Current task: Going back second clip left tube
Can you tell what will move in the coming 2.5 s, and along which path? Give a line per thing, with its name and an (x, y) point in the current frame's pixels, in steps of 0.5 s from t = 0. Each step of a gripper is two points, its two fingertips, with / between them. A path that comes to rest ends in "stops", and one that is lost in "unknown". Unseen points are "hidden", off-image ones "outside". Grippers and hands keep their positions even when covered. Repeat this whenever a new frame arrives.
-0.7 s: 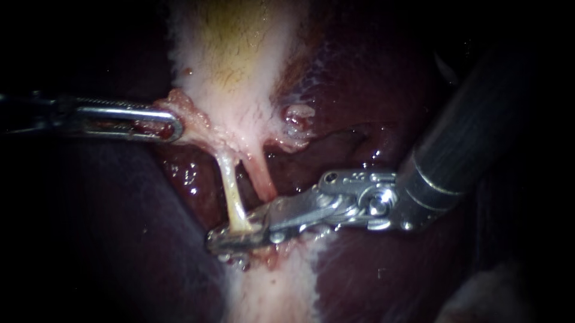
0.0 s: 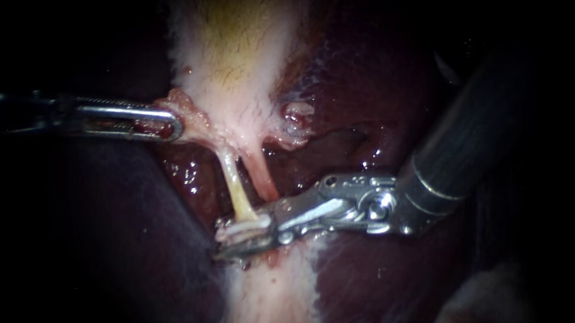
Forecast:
white surgical clip: (243, 226) (242, 214) (242, 209) (242, 211) stops
right gripper: (218, 225)/(214, 256) (222, 198)/(219, 241) (250, 175)/(249, 227) (307, 158)/(309, 212) (345, 148)/(347, 205) (347, 150)/(350, 206)

